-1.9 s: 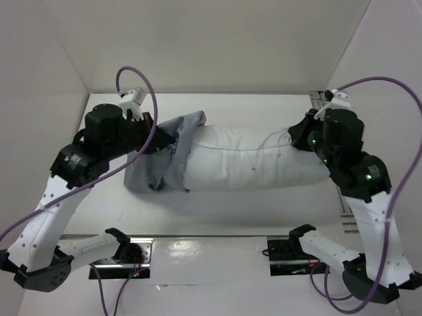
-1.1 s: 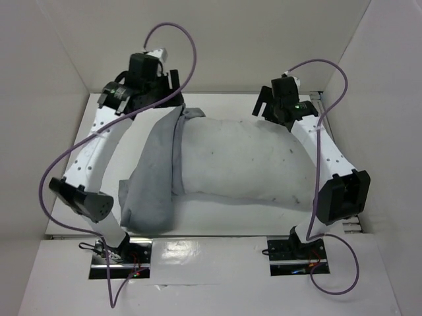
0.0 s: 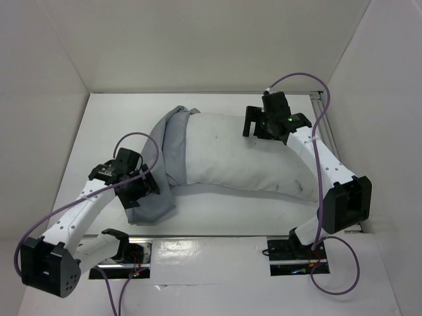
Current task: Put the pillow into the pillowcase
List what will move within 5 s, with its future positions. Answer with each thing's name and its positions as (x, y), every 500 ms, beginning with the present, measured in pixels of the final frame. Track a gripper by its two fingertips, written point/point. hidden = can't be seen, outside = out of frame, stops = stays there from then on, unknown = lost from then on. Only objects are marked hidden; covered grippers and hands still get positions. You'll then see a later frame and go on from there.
grey pillowcase: (156, 167) (156, 167) (156, 167) (156, 167) (158, 161) (152, 155) (151, 153) (145, 156) (140, 157) (144, 154) (151, 147)
robot's left gripper: (139, 204)/(158, 192) (136, 190)/(136, 190) (151, 183)/(171, 177) (156, 206)/(177, 200) (144, 185)/(144, 185) (103, 122)/(121, 114) (164, 99)/(181, 98) (181, 129)/(194, 130) (186, 130)/(186, 130) (208, 125)/(208, 125) (246, 125)/(246, 125)
robot's right gripper: (244, 133)/(265, 136) (243, 133)/(265, 136) (243, 133)/(264, 135) (242, 133)/(264, 135) (242, 133)/(264, 135) (242, 133)/(263, 135) (242, 134)/(264, 136) (243, 134)/(264, 136) (253, 135)/(276, 138) (260, 152)/(260, 152) (252, 119)/(252, 119)

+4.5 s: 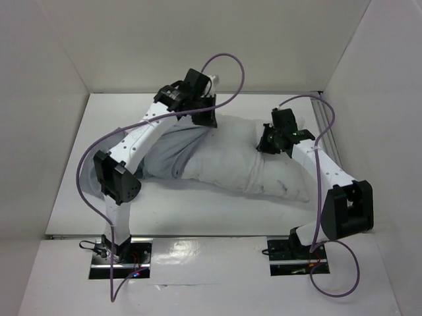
white pillow: (237, 156) (238, 157) (238, 159) (239, 159) (239, 158) (239, 158) (239, 158) (239, 158) (238, 155) (234, 142) (234, 131)
grey pillowcase: (144, 154) (151, 147) (158, 140) (168, 123) (173, 110) (173, 109) (173, 108) (174, 108) (171, 109) (159, 116) (153, 125)
robot's left gripper: (217, 127)/(217, 127) (242, 118)/(242, 118) (245, 130)/(245, 130) (210, 110)/(225, 106) (161, 120)/(161, 120) (165, 150)/(178, 145) (165, 142)/(175, 138) (173, 133)/(173, 133) (180, 131)/(180, 131) (204, 133)/(204, 133) (208, 131)/(208, 131)
robot's right gripper: (257, 149)/(257, 149) (254, 112)/(254, 112) (246, 152)/(246, 152) (235, 131)/(252, 139) (239, 109)/(262, 112) (218, 131)/(240, 129) (225, 143)/(247, 140) (229, 149)/(252, 146) (233, 172)/(245, 171) (252, 115)/(252, 115) (251, 135)/(251, 135)

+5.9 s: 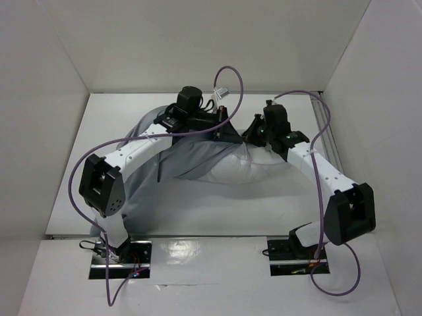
white pillow: (231, 157) (244, 144) (234, 144) (221, 151) (221, 151) (222, 149) (225, 141) (225, 137) (219, 148) (219, 137) (219, 136)
grey pillowcase: (162, 159) (167, 151) (165, 142) (157, 150) (157, 150) (157, 148) (164, 141) (171, 136) (168, 135) (171, 125) (174, 122)
robot's left gripper: (243, 141)/(243, 141) (226, 112)/(226, 112) (222, 130)/(222, 130) (200, 143)/(200, 143) (177, 109)/(194, 108) (190, 108)/(190, 108) (209, 108)/(209, 108) (233, 111)/(233, 111) (240, 109)/(249, 109) (205, 93)/(217, 95) (176, 161)/(193, 163)
robot's right gripper: (241, 137)/(241, 137) (270, 126)/(270, 126) (255, 131)/(255, 131) (241, 126)/(258, 130) (266, 119)/(286, 129) (259, 141)/(271, 147) (253, 138)/(253, 138) (247, 123)/(247, 123) (248, 148)/(251, 149) (254, 126)/(275, 133) (262, 137)/(284, 144)

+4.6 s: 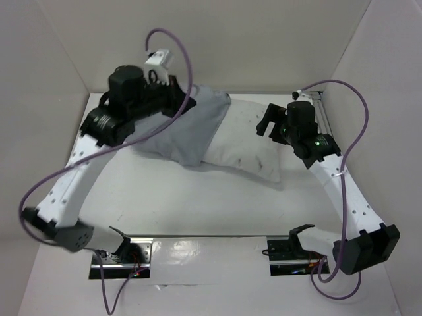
white pillow: (219, 136) (219, 136) (219, 136) (219, 136) (219, 136) (218, 132) (218, 129) (220, 133) (215, 155) (212, 163) (212, 158)
grey pillowcase: (174, 122) (174, 122) (174, 122) (174, 121) (173, 119) (172, 119) (163, 126) (158, 143) (145, 154) (138, 150) (138, 138)
robot's left gripper: (196, 101)/(197, 102) (174, 178)/(192, 181) (184, 172)/(200, 171) (187, 160)/(198, 158) (191, 158)/(191, 158) (193, 158)/(193, 158) (226, 147)/(226, 147) (218, 115)/(218, 115) (206, 118)/(206, 118) (205, 108)/(217, 106) (186, 87)/(190, 88)
robot's right gripper: (258, 126)/(280, 134) (261, 144)/(284, 150) (260, 150)/(282, 156) (260, 150)/(282, 156) (273, 148)/(292, 158) (252, 162)/(255, 164) (239, 148)/(239, 148) (257, 128)/(257, 128) (267, 159)/(267, 159) (247, 119)/(264, 127) (286, 114)/(302, 127)

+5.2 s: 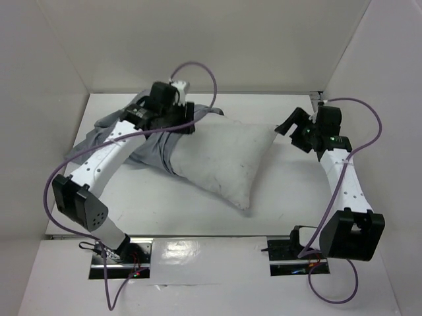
white pillow: (212, 156) (212, 156) (212, 156) (205, 153) (198, 151) (196, 159) (193, 167) (192, 168) (192, 168) (188, 163) (203, 140)
grey pillowcase: (138, 134) (138, 134) (138, 134) (144, 135) (150, 137) (151, 151) (149, 163) (148, 164) (148, 163) (158, 149) (187, 119)
robot's left gripper: (180, 126)/(194, 128) (169, 137)/(181, 138) (169, 139)/(182, 141) (175, 142)/(175, 142) (242, 160)/(242, 160) (225, 135)/(236, 139) (203, 125)/(219, 129) (203, 119)/(220, 121) (212, 130)/(212, 130) (244, 131)/(244, 131) (250, 127)/(264, 128)
robot's right gripper: (277, 129)/(292, 142) (262, 153)/(276, 164) (259, 157)/(273, 167) (253, 159)/(267, 169) (233, 158)/(233, 158) (236, 156)/(236, 156) (237, 169)/(252, 173) (242, 153)/(258, 160) (241, 157)/(243, 158) (227, 152)/(227, 152) (245, 153)/(245, 153)

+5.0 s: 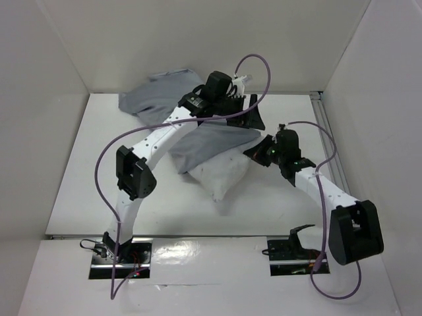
white pillow: (203, 140) (215, 135) (218, 134) (218, 134) (213, 130) (202, 123) (203, 130) (216, 148) (202, 151) (196, 153) (196, 153)
grey pillowcase: (187, 119) (186, 118) (186, 117) (186, 117) (185, 115) (177, 113) (170, 123) (174, 137) (161, 142) (156, 144) (156, 144)
robot's left gripper: (250, 127)/(264, 128) (198, 126)/(213, 131) (183, 177)/(202, 179) (193, 167)/(201, 167) (198, 165)/(198, 165) (230, 151)/(230, 151) (231, 124)/(231, 124) (254, 106)/(254, 106) (233, 107)/(245, 106) (210, 125)/(227, 129) (193, 150)/(212, 155)
robot's right gripper: (245, 153)/(245, 153) (258, 123)/(273, 133) (262, 148)/(278, 158) (250, 159)/(264, 168) (242, 165)/(242, 165) (231, 143)/(231, 143) (239, 135)/(239, 135) (244, 143)/(244, 143) (259, 119)/(269, 133) (266, 128)/(279, 138) (242, 153)/(255, 160)

